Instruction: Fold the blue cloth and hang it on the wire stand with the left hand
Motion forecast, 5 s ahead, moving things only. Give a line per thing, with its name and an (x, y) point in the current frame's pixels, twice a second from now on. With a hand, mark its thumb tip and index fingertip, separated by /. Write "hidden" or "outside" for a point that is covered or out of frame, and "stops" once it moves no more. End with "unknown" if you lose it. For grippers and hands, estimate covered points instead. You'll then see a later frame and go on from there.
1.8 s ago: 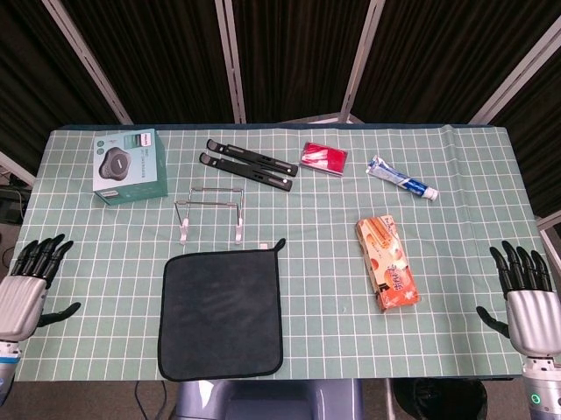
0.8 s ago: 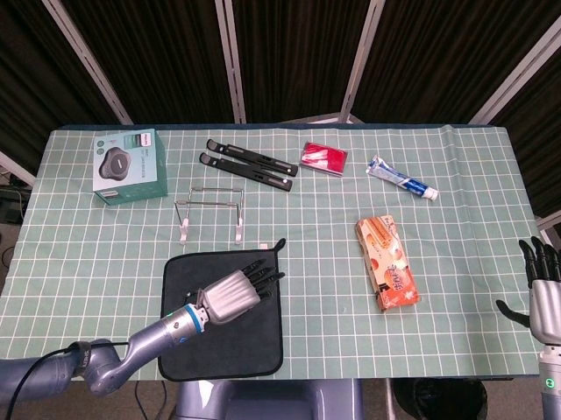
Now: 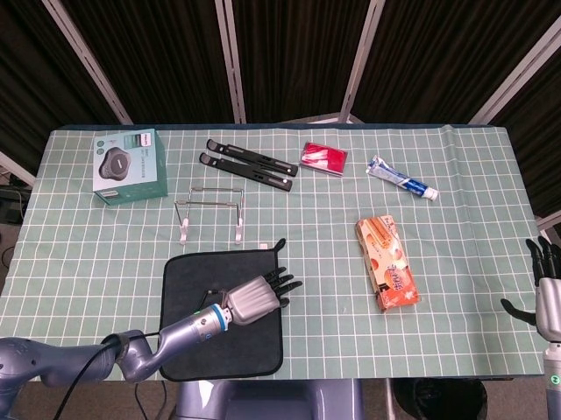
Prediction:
blue and dark gray cloth: (222, 314) (222, 314) (222, 314) (221, 315) (220, 315) (215, 316) (202, 314) (196, 314) (191, 315) stops
left robot hand: (288, 301)/(302, 283) (288, 297)/(301, 278) (287, 295)/(300, 276) (285, 294)/(301, 274) (283, 294)/(299, 274) (261, 294)/(278, 274) (221, 292)/(234, 279) (203, 297)/(216, 283) (188, 299)/(206, 281) (173, 309)/(199, 282) (156, 312)/(188, 279)

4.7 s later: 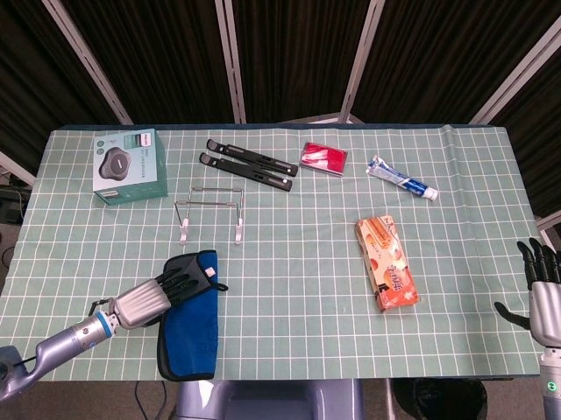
left robot hand: (167, 315)/(197, 283) (154, 309)/(185, 276) (210, 280)/(229, 254) (237, 280)/(248, 261) (233, 279)/(247, 258) (229, 276)/(244, 254) (199, 266)/(214, 240) (169, 282)/(195, 240) (168, 288)/(196, 239) (181, 277)/(201, 239) (194, 266)/(208, 241)

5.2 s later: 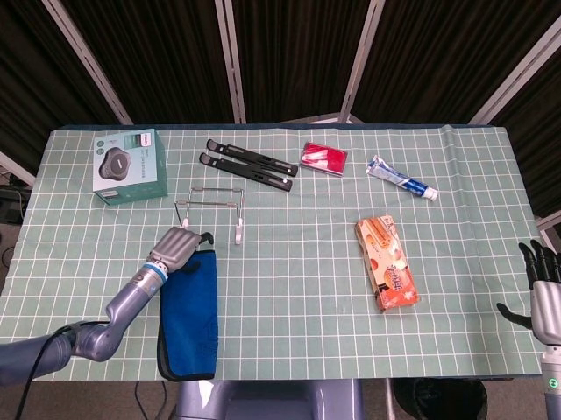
blue and dark gray cloth: (188, 315) (188, 315) (188, 316) (188, 317) (188, 315) (190, 304) (189, 270) (193, 232) (199, 203) (206, 200) (210, 204)
left robot hand: (199, 263)/(212, 242) (203, 265)/(215, 248) (206, 265)/(214, 252) (207, 264)/(213, 255) (201, 265)/(208, 257) (193, 259)/(200, 251) (174, 240)/(181, 230) (185, 206)/(194, 196) (199, 178)/(208, 169) (209, 168)/(217, 157) (216, 166)/(224, 154)
right robot hand: (498, 304)/(521, 243) (499, 304)/(522, 243) (498, 304)/(521, 244) (497, 304)/(519, 244) (496, 305)/(518, 244) (495, 305)/(518, 244) (498, 304)/(522, 243) (501, 304)/(527, 242) (503, 303)/(530, 241) stops

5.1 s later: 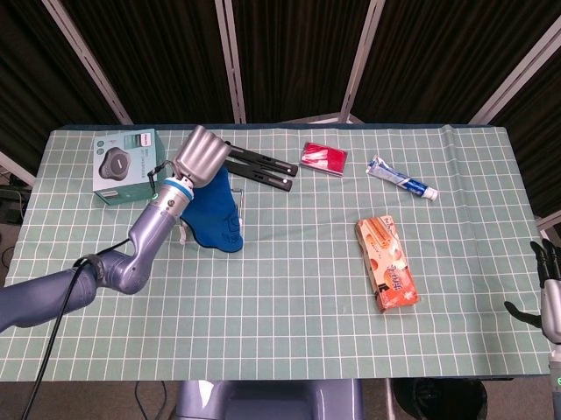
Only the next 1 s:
blue and dark gray cloth: (211, 205) (213, 209) (214, 219)
left robot hand: (217, 166)/(225, 154) (220, 173)/(229, 157) (218, 192)/(239, 144)

